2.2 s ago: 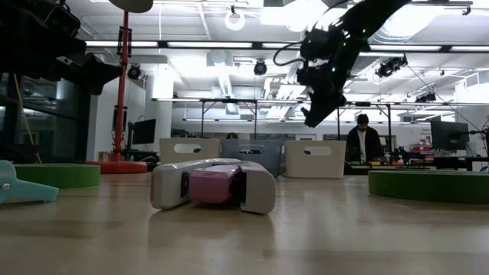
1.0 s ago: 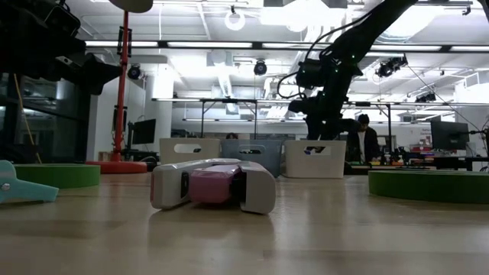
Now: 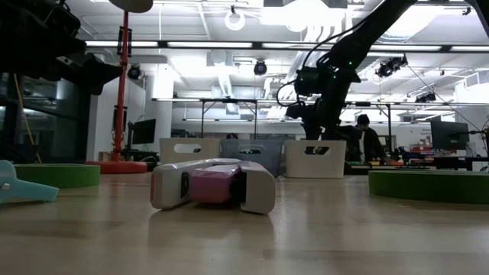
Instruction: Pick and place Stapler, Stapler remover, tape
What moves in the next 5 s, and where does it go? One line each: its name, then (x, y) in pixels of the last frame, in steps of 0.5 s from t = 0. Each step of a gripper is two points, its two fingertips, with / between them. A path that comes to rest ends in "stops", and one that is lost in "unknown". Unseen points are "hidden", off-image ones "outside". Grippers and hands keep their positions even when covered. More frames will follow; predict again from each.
robot's right gripper: (309, 155)/(317, 157) (307, 153)/(314, 157) (305, 151)/(315, 156) (304, 141)/(316, 148) (302, 137)/(316, 146) (290, 119)/(303, 130) (276, 114)/(290, 125) (266, 119)/(284, 127) (255, 137)/(275, 140) (229, 148)/(252, 150) (230, 167)/(256, 167)

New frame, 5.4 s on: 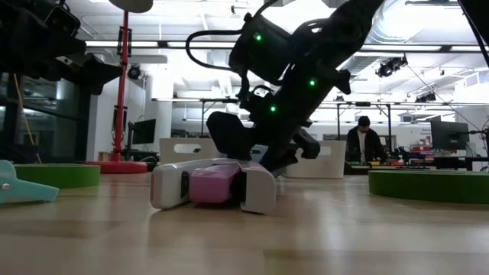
blue staple remover: hidden hidden hidden hidden hidden (272, 125) (300, 121) (310, 133) (312, 144) (315, 156) (313, 156)
robot's right gripper: (229, 172)/(255, 173) (228, 171)/(253, 172) (236, 177)/(254, 178) (239, 180)/(246, 181) (239, 154)/(245, 155) (274, 120)/(279, 121) (299, 123)/(303, 124) (311, 138)/(313, 138) (318, 154)/(319, 154) (319, 158)/(321, 158) (319, 157)/(322, 158)

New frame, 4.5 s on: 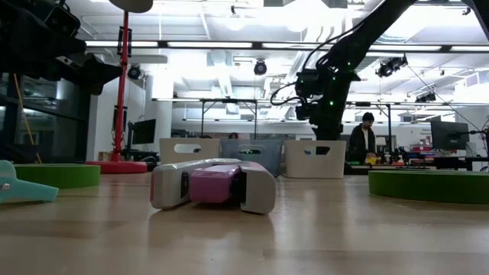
robot's left gripper: (121, 72)/(84, 47) (121, 72)/(84, 47) (121, 72)/(84, 47) (121, 72)/(84, 47) (124, 74)/(92, 50) (131, 81)/(113, 62) (131, 81)/(114, 60) (131, 73)/(116, 34) (118, 81)/(94, 37) (96, 71)/(58, 14) (105, 78)/(83, 23)
robot's right gripper: (319, 158)/(321, 158) (319, 157)/(322, 158) (314, 148)/(318, 150) (311, 125)/(314, 128) (314, 95)/(317, 98) (319, 81)/(322, 84) (329, 69)/(333, 74) (333, 62)/(337, 67) (333, 62)/(338, 68) (336, 65)/(341, 70) (339, 67)/(344, 72)

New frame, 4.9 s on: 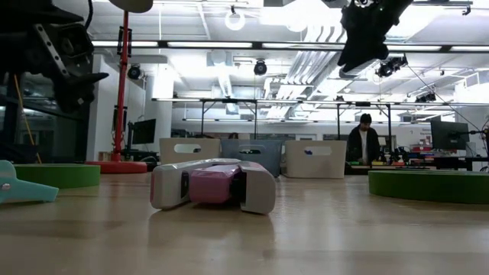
robot's left gripper: (105, 76)/(81, 21) (107, 83)/(93, 30) (85, 89)/(89, 51) (84, 78)/(98, 48) (41, 94)/(67, 69) (25, 120)/(60, 93) outside/(27, 136) outside/(22, 164) (11, 165)/(42, 156) (8, 165)/(39, 156) outside/(22, 183)
robot's right gripper: (339, 66)/(343, 71) (342, 68)/(346, 73) (341, 68)/(346, 73) (350, 72)/(354, 77) (359, 73)/(361, 78) (363, 66)/(363, 70) (366, 65)/(365, 70) (366, 66)/(365, 70) stops

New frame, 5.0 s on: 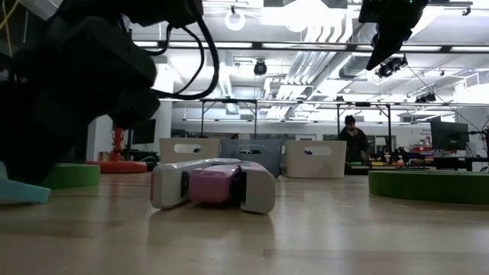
teal staple remover: (11, 186) (3, 193) (2, 194) (3, 193) (7, 190) (12, 187) (17, 185) (22, 185) (26, 188) (30, 189) (33, 188)
robot's left gripper: outside/(22, 183) outside outside outside outside outside outside outside outside outside/(5, 214) outside/(36, 217)

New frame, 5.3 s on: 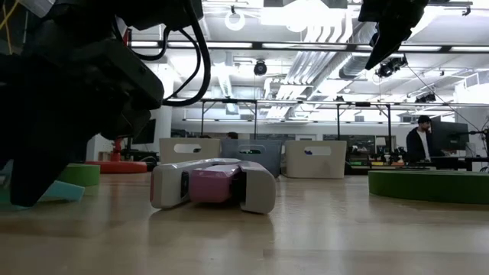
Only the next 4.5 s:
teal staple remover: (35, 187) (36, 186) (39, 185) (56, 179) (119, 156) (187, 124) (234, 103) (249, 94) (261, 81) (273, 68)
robot's left gripper: outside/(38, 218) outside/(24, 219) outside/(13, 219) (20, 212)/(32, 214) (116, 170)/(126, 169) (192, 135)/(201, 131) (240, 115)/(247, 109) (255, 105)/(261, 99) (265, 95)/(270, 89) (276, 78)/(282, 71)
robot's right gripper: (369, 64)/(367, 69) (369, 64)/(367, 69) (367, 60)/(364, 66) (354, 45)/(350, 54) (342, 52)/(337, 61) (322, 53)/(317, 62) (306, 57)/(299, 67) (291, 60)/(286, 70) (285, 55)/(281, 68) (282, 46)/(276, 63)

